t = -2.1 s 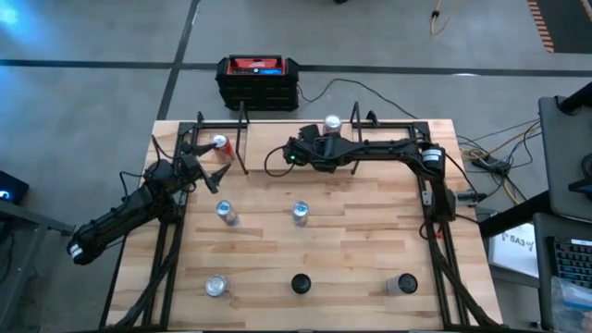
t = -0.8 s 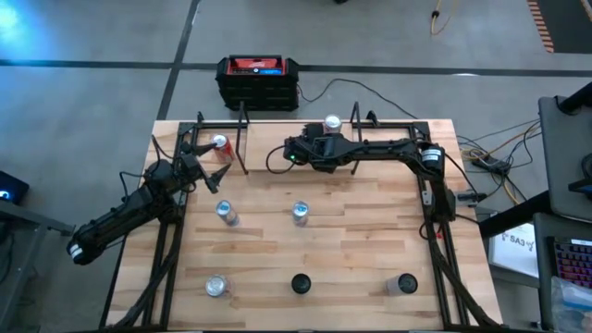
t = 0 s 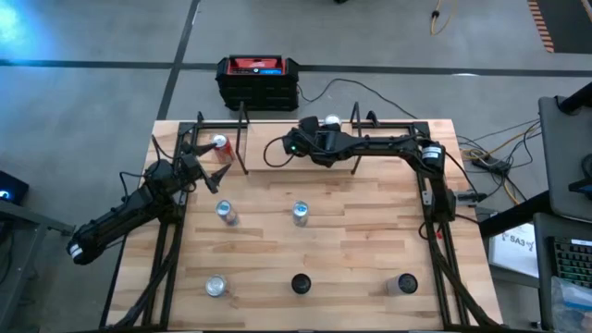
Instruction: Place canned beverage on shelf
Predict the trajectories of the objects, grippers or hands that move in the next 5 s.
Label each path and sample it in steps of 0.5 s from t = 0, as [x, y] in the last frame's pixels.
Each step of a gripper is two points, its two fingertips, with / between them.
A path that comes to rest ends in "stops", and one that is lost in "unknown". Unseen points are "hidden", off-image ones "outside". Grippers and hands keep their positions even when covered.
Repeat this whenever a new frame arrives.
robot's right gripper: [298, 129]/[315, 125] [298, 125]/[315, 120] [296, 124]/[313, 118] [294, 126]/[310, 121] [295, 128]/[311, 122] [297, 126]/[315, 120] [297, 126]/[314, 120] [295, 127]/[315, 120] [295, 133]/[317, 127] [309, 178]/[330, 169] [341, 222]/[366, 217]

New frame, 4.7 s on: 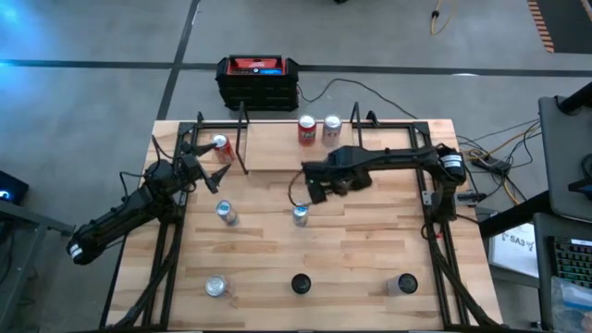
robot's right gripper: [324, 199]/[347, 192] [343, 226]/[370, 224] [365, 244]/[392, 248] [385, 263]/[414, 269] [390, 282]/[419, 289] [391, 283]/[420, 290] [388, 284]/[417, 290] [387, 283]/[416, 290] [395, 284]/[413, 289] [385, 271]/[401, 272] [351, 238]/[366, 233]

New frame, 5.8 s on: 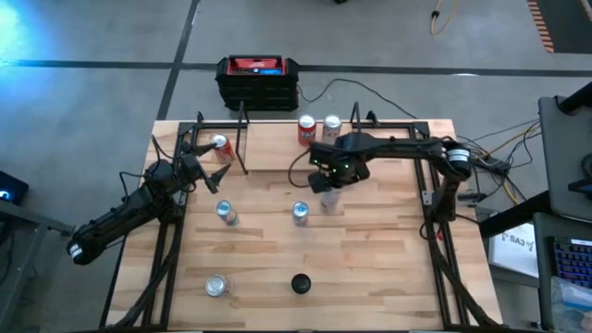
robot's right gripper: [324, 190]/[337, 186] [319, 182]/[333, 176] [315, 183]/[331, 176] [315, 184]/[331, 177] [319, 193]/[341, 186] [322, 211]/[346, 208] [322, 207]/[345, 205] [323, 200]/[345, 198] [321, 191]/[343, 188] [320, 184]/[342, 183] [320, 183]/[341, 182]

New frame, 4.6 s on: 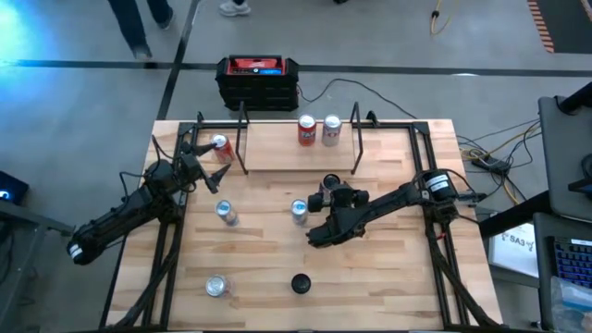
tall white can with black top: [330, 190] [331, 189] [330, 189] [325, 184] [314, 174] [303, 164] [293, 154] [287, 147] [284, 143] [281, 139] [279, 137]
robot's right gripper: [320, 184]/[342, 183] [321, 183]/[340, 182] [322, 183]/[337, 182] [316, 183]/[331, 182] [307, 171]/[323, 168] [291, 157]/[307, 154] [283, 146]/[298, 142] [274, 138]/[289, 133] [273, 127]/[287, 122] [271, 127]/[285, 121] [268, 129]/[282, 124]

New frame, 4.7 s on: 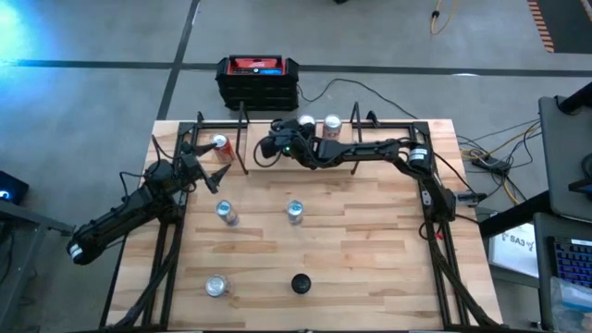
robot's right gripper: [270, 129]/[283, 125] [268, 130]/[282, 125] [267, 133]/[284, 127] [271, 142]/[291, 137] [271, 147]/[290, 143] [271, 145]/[290, 143] [270, 145]/[290, 142] [269, 151]/[289, 147] [290, 179]/[310, 175] [299, 196]/[319, 194] [292, 200]/[311, 197]

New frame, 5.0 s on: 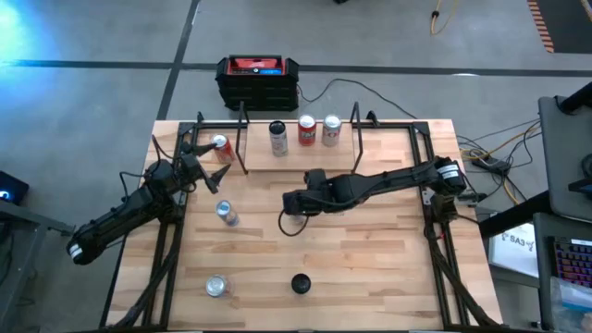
slim silver can with blue tab: [297, 213] hidden hidden hidden [296, 212] [296, 212] [296, 212] [294, 211] [287, 206] [274, 199] [263, 195]
robot's right gripper: [292, 200]/[311, 197] [287, 209]/[305, 203] [288, 206]/[307, 201] [288, 207]/[306, 201] [285, 213]/[303, 205] [285, 211]/[302, 202] [282, 208]/[298, 201] [284, 205]/[296, 200] [272, 202]/[283, 194] [261, 195]/[270, 186] [251, 195]/[258, 182]

